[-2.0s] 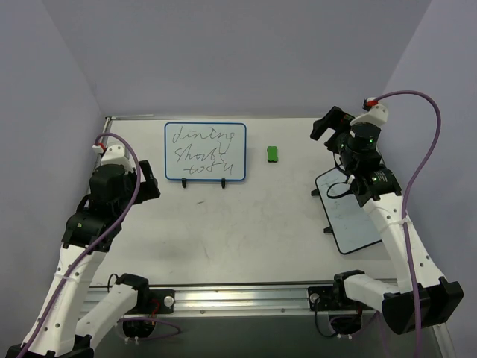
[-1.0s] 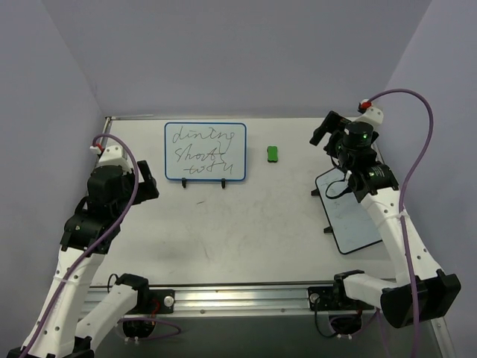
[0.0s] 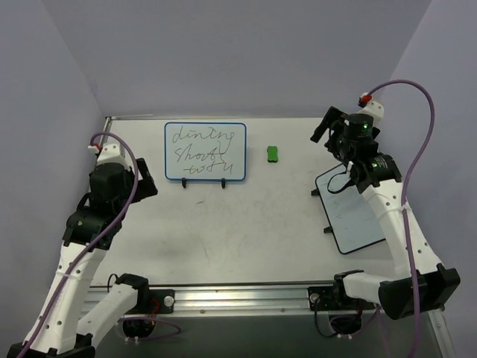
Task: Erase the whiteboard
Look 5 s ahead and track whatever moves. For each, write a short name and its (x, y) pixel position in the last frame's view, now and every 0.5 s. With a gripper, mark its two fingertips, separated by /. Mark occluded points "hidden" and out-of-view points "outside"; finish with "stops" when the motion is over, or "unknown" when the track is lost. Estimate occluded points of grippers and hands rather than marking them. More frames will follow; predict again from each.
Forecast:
robot's left gripper: (123, 186)/(151, 179) (120, 186)/(148, 179) (122, 186)/(150, 179) (123, 186)/(151, 179) (124, 186)/(152, 179) (125, 186)/(152, 179) (125, 186)/(152, 179) (125, 186)/(152, 179) (125, 186)/(153, 179) (126, 186)/(153, 179) (129, 170)/(153, 159)
robot's right gripper: (316, 130)/(344, 143) (288, 139)/(315, 148) (269, 146)/(289, 149) (269, 147)/(279, 148) (268, 151)/(280, 151) (267, 150)/(278, 150) (267, 154)/(277, 154) (266, 154)/(278, 154) (269, 152)/(277, 153) (270, 153)/(277, 153) (272, 142)/(280, 142)

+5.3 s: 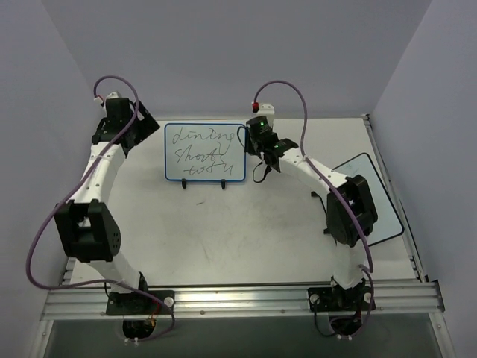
robot's left gripper: (135, 140)/(155, 126) (138, 136)/(152, 121) (158, 134)/(168, 121) (170, 124)/(179, 112) (176, 121)/(183, 111) (180, 129)/(185, 120) (181, 128)/(185, 119) (183, 124)/(186, 116) stops
robot's right gripper: (251, 142)/(259, 142) (230, 139)/(239, 139) (219, 141)/(227, 140) (215, 144)/(223, 143) (211, 137)/(219, 136) (214, 136)/(221, 134) (215, 136)/(223, 135) (207, 138)/(215, 137) (196, 142)/(204, 140) (210, 138)/(218, 137) (216, 137)/(224, 136)

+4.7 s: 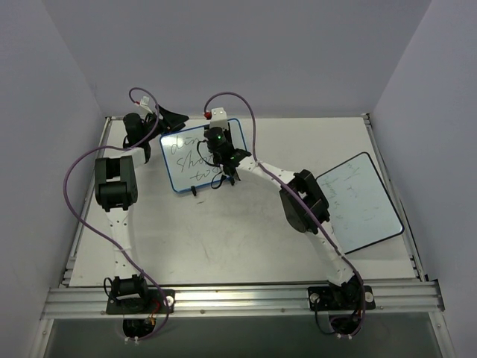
robot's left gripper: (184, 124)/(187, 117) (184, 124)/(187, 117) (185, 124)/(188, 117) (185, 123)/(188, 117) (186, 123)/(189, 117) (187, 123)/(190, 117) (188, 124)/(191, 118) (188, 124)/(191, 118) (189, 124)/(192, 118) (193, 125)/(196, 120) (194, 124)/(195, 122)
robot's right gripper: (216, 138)/(224, 136) (216, 137)/(223, 136) (213, 138)/(220, 136) (218, 136)/(226, 134) (235, 130)/(242, 129) (223, 134)/(230, 133) (213, 138)/(220, 137) (228, 134)/(235, 133) (230, 135)/(238, 134) (211, 140)/(219, 138) (211, 139)/(219, 138)

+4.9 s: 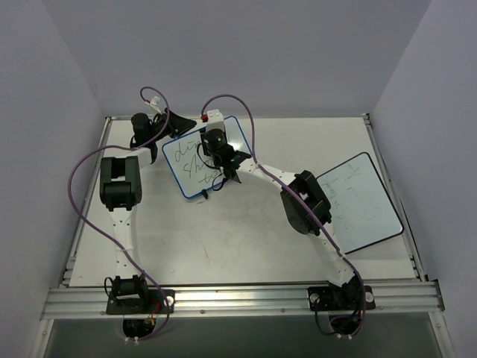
robot's left gripper: (194, 124)/(195, 122) (200, 126)/(202, 124) (201, 126)/(202, 125) stops
robot's right gripper: (209, 140)/(216, 138) (228, 137)/(236, 136) (233, 138)/(240, 137) (216, 145)/(224, 144) (214, 146)/(221, 144) (232, 146)/(239, 145) (230, 149)/(237, 148) (211, 158)/(219, 156) (215, 155)/(222, 153) (231, 150)/(239, 149) (239, 135)/(247, 134)

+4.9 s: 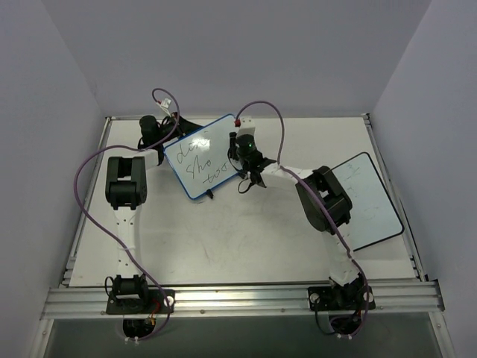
green eraser: hidden (236, 123) (233, 129) (228, 127) (224, 128) (230, 129) (232, 129) (217, 133) (208, 135) (218, 132) (216, 135)
robot's right gripper: (234, 144)/(241, 143) (235, 125)/(242, 125) (231, 131)/(238, 131) (225, 130)/(233, 129) (222, 131)/(230, 130) (229, 131)/(236, 131) (232, 131)/(239, 131) (213, 135)/(220, 134) (201, 139)/(209, 138) (215, 135)/(223, 134) (217, 136)/(224, 135)

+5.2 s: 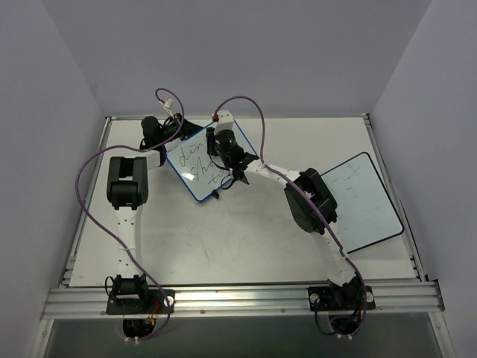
green eraser: (211, 139) (190, 152) (203, 148) hidden hidden hidden hidden hidden hidden hidden hidden
robot's right gripper: (208, 141)/(215, 139) (185, 156)/(193, 153) (195, 153)/(202, 151) (217, 144)/(224, 142) (187, 153)/(194, 150) (183, 154)/(190, 150) (188, 151)/(196, 148) (188, 153)/(195, 150) (185, 162)/(192, 158) (181, 169)/(188, 165) (189, 163)/(196, 160)

